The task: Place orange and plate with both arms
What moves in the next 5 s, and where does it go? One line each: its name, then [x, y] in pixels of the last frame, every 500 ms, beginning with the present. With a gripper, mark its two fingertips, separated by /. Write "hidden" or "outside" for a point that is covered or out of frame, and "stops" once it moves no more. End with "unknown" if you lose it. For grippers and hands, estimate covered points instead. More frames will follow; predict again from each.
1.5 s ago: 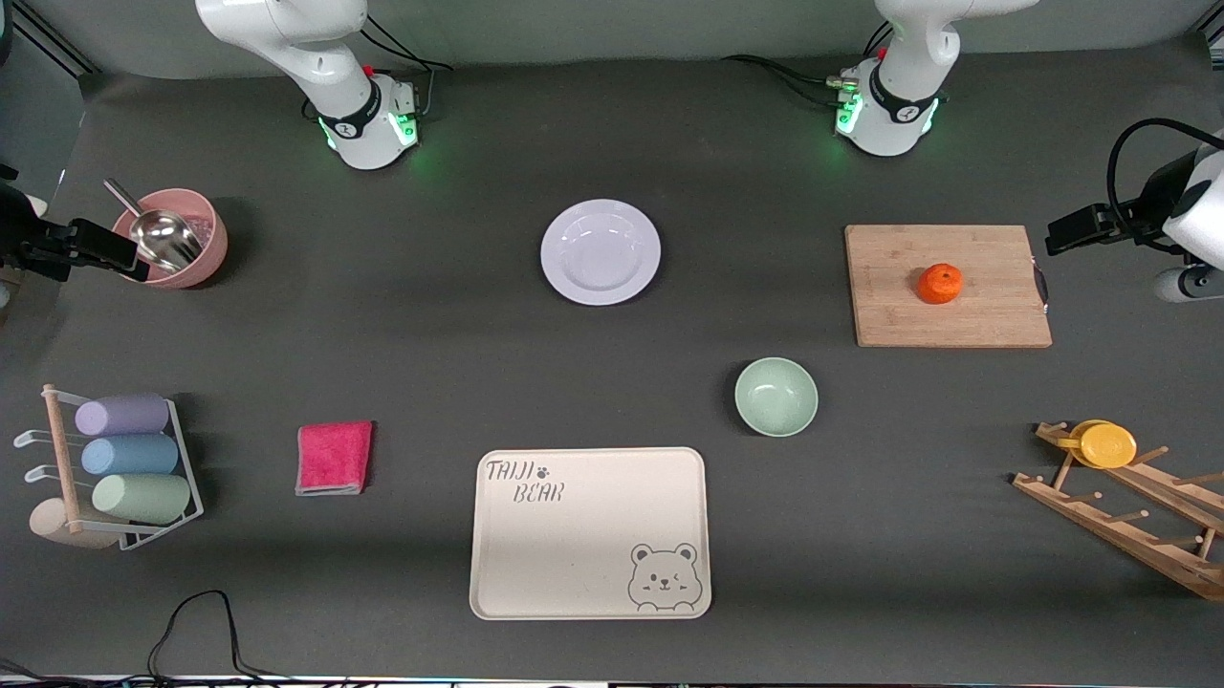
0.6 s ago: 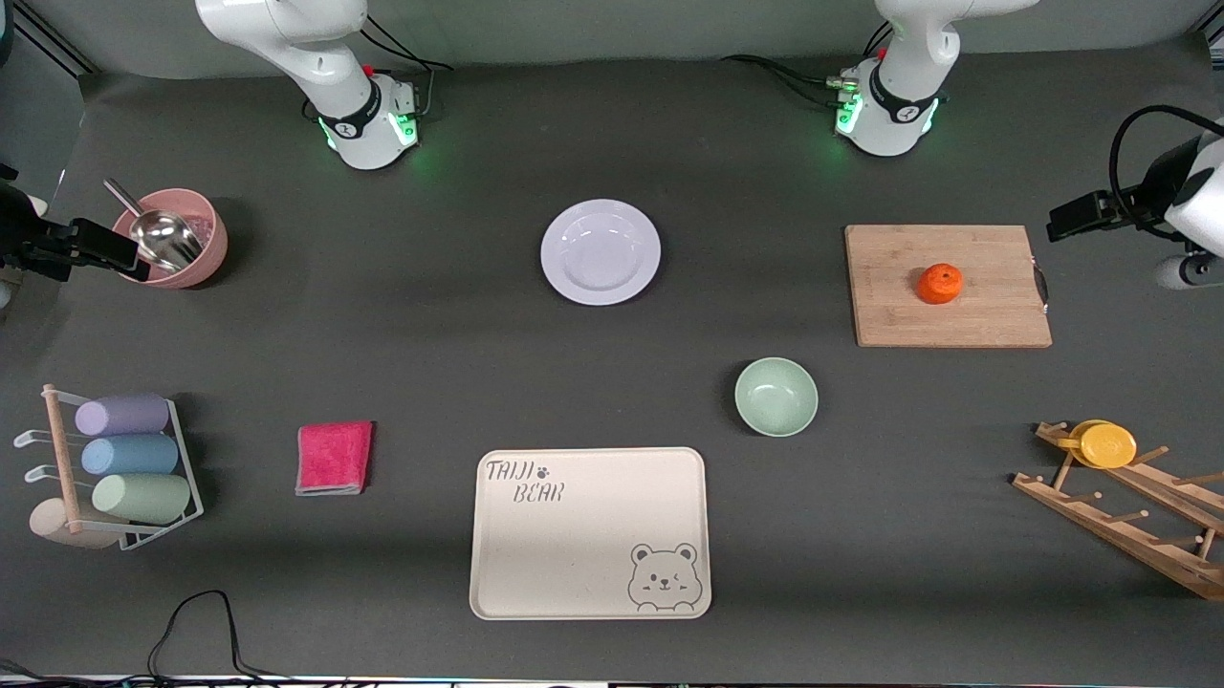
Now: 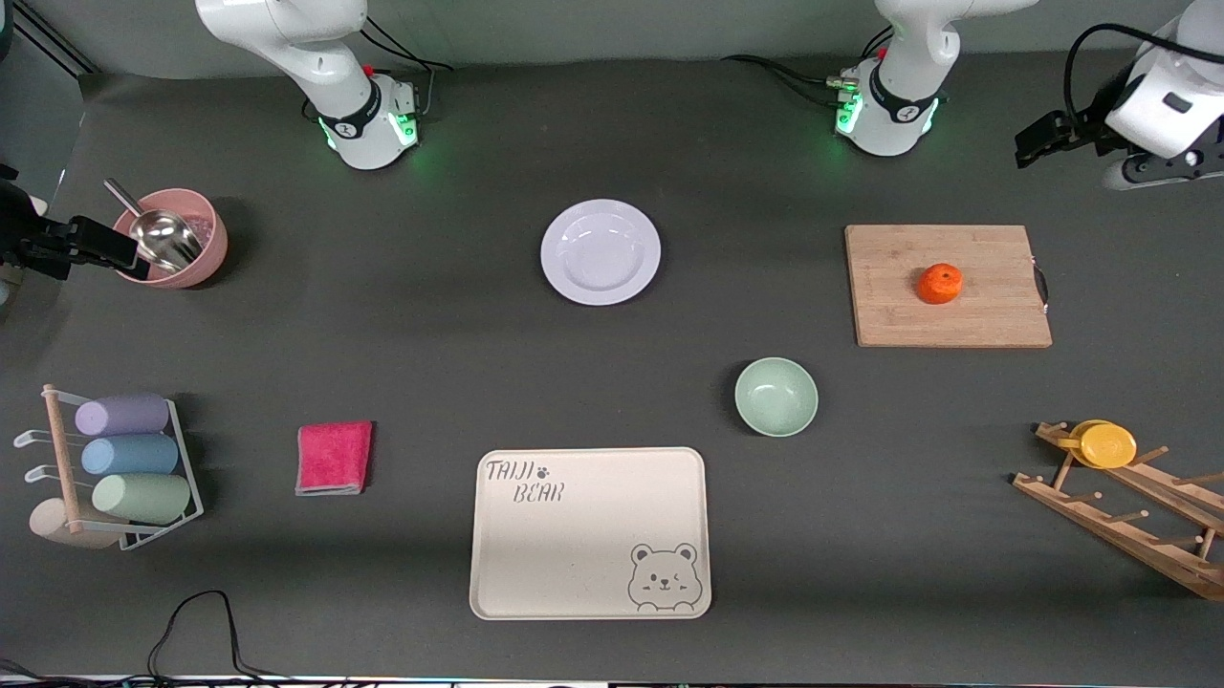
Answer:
orange: [939, 283] [939, 283] [939, 283] [939, 283] [944, 280] [959, 273] [1025, 231] [988, 195] [787, 207] [677, 218] hidden
robot's left gripper: [1022, 162]/[1095, 151] [953, 242]/[1010, 236] [927, 270]/[978, 265] [917, 278]/[965, 273] [922, 283]/[958, 280] [925, 280]/[961, 278] [1002, 228]/[1048, 224] [1001, 183]/[1056, 178] [744, 202]/[791, 190] [621, 230]/[660, 217] [601, 261]/[635, 248]
robot's right gripper: [71, 272]/[144, 273] [81, 271]/[153, 274] [82, 270]/[154, 274] [114, 251]/[184, 254] [199, 206]/[265, 211] [232, 199]/[297, 202] [307, 206]/[359, 197] [395, 232]/[427, 212] [448, 246]/[463, 222] [472, 267]/[481, 246] [478, 262]/[487, 245]

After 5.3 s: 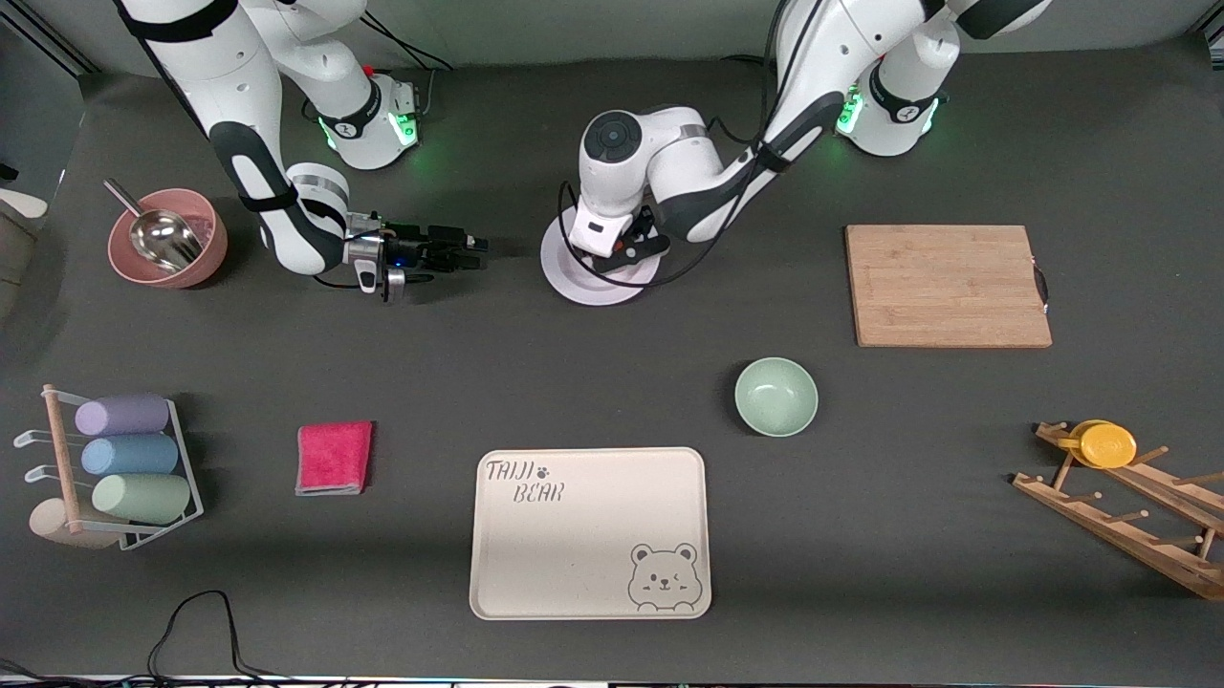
orange: hidden hidden [614, 258] [614, 258] [614, 258] [614, 258] [614, 258] [616, 267] [617, 287] [613, 349] [608, 411]
pale lavender plate: [600, 250] [600, 250] [600, 250] [600, 250] [600, 250] [600, 250] [601, 251] [603, 258] [603, 278] [598, 340] [592, 403]
robot's left gripper: [594, 257]/[627, 244] [587, 254]/[620, 241] [581, 257]/[625, 239] [625, 290]/[674, 271] [743, 341]/[802, 322] [885, 351]/[951, 336] [1053, 315]/[1126, 304] [1087, 274]/[1166, 259] [1068, 252]/[1147, 238] stops
robot's right gripper: [479, 262]/[487, 246] [485, 260]/[491, 250] [487, 260]/[491, 251] [488, 262]/[493, 253] [530, 258]/[534, 249] [547, 259]/[552, 249] [553, 255]/[554, 254] [557, 259]/[558, 258] [544, 256]/[545, 255] [521, 271]/[521, 270] [532, 377]/[532, 376]

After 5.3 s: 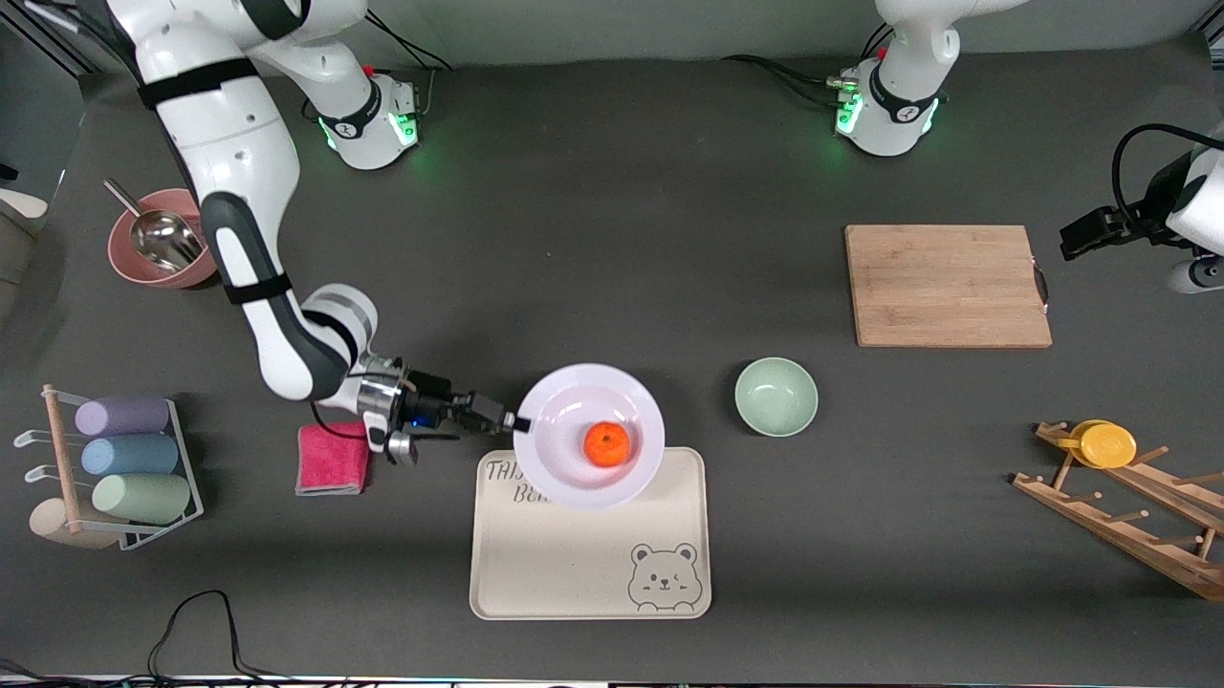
orange: [606, 443] [605, 483] [605, 522] stops
pale lavender plate: [589, 436] [589, 475] [589, 515] stops
robot's left gripper: [1069, 253]/[1148, 238] [1069, 252]/[1149, 237] [1069, 250]/[1148, 235] [1070, 246]/[1150, 231] [1071, 242]/[1152, 228] [1075, 247]/[1155, 232] [1088, 243]/[1169, 226] [1080, 243]/[1161, 227] [1083, 240]/[1164, 224] [1103, 232]/[1188, 215] [1097, 230]/[1182, 215]
robot's right gripper: [530, 427]/[531, 426] [535, 495]/[535, 495] [532, 510]/[532, 510] [529, 501]/[530, 501] [531, 504]/[532, 504] [532, 506]/[534, 505] [508, 504]/[518, 502] [410, 492]/[436, 484] [218, 406]/[275, 386] [98, 311]/[169, 301] [82, 301]/[155, 294]

